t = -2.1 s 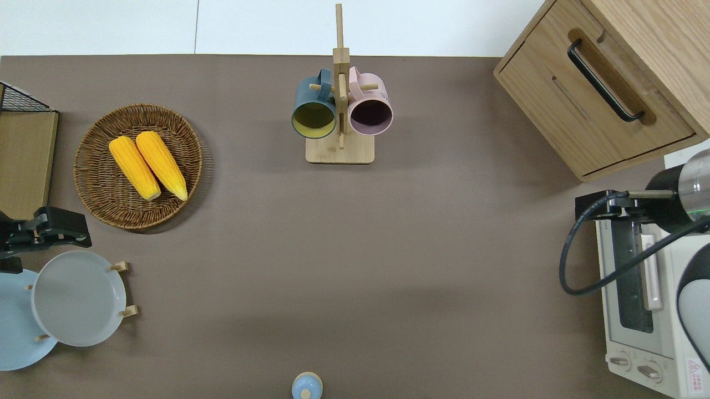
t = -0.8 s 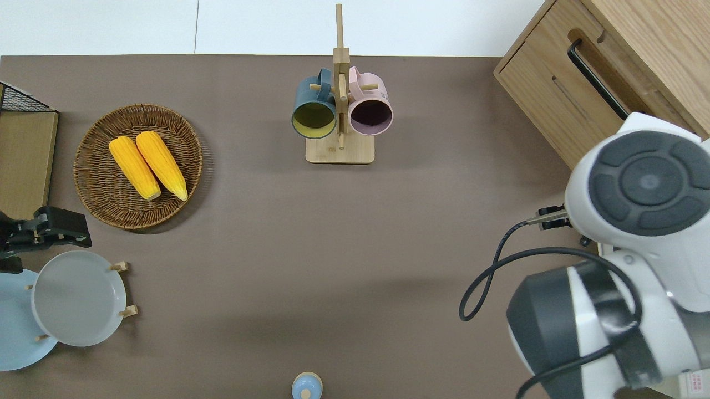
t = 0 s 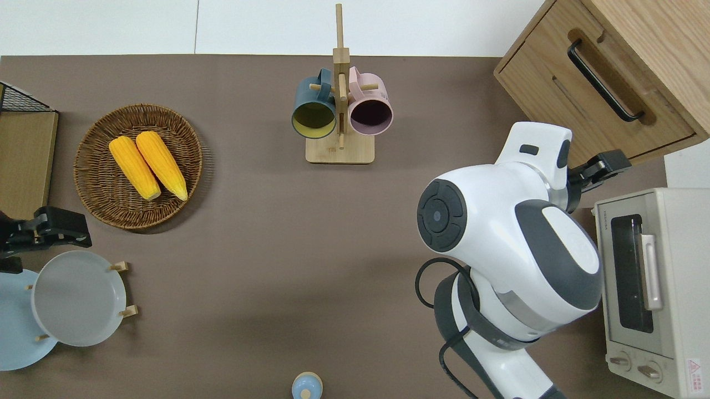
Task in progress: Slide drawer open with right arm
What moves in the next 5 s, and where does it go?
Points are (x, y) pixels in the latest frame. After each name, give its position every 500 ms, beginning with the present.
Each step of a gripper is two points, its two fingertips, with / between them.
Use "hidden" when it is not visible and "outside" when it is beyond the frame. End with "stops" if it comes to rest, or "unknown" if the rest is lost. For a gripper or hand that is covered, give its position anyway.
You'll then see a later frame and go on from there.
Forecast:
wooden drawer with black handle: (672, 42) (672, 42) (672, 42) (672, 42) (672, 42) (672, 42) (672, 42) (672, 42) (670, 43) (665, 47) (637, 65)
right gripper: (627, 158)/(619, 170) (594, 132)/(587, 144) (604, 108)/(596, 120) (616, 94)/(608, 106) (619, 89)/(611, 102) (627, 83)/(619, 96) (630, 82)/(623, 94) (622, 88)/(618, 95) (615, 92)/(613, 97) (608, 96)/(606, 101) (580, 115)/(578, 121)

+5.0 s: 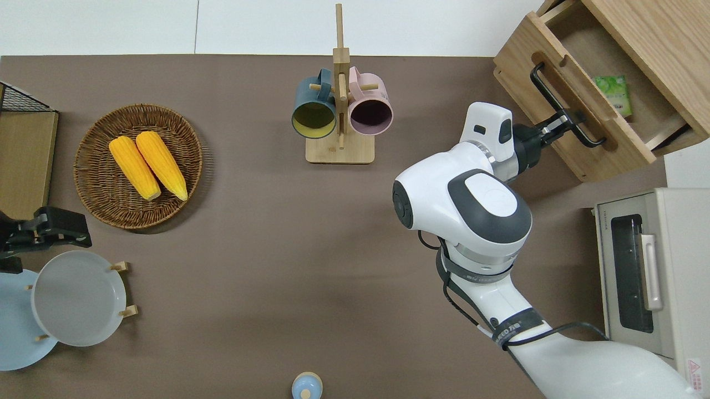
wooden drawer with black handle: (637, 65) (615, 81) (580, 105) (572, 112) (559, 122) stops
small green carton: (611, 96) (590, 111) (555, 135) (547, 142) (535, 153) (535, 153) (534, 154) (534, 154) (534, 154) (534, 154) hidden
right gripper: (580, 115)/(578, 121) (557, 132)/(555, 137) (519, 158)/(518, 164) (511, 166)/(509, 171) (497, 177)/(496, 183) (497, 177)/(496, 183) (504, 170)/(499, 180) (486, 184)/(481, 194) (465, 203)/(460, 211) (464, 211)/(460, 220) (502, 215)/(499, 226)

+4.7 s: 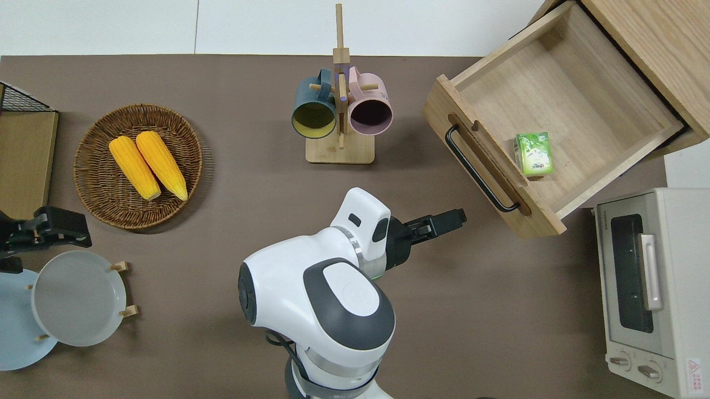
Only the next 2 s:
right gripper: (464, 214)/(460, 223) (521, 216)/(519, 228) (546, 209)/(544, 224) (562, 200)/(562, 218) (577, 193)/(577, 213)

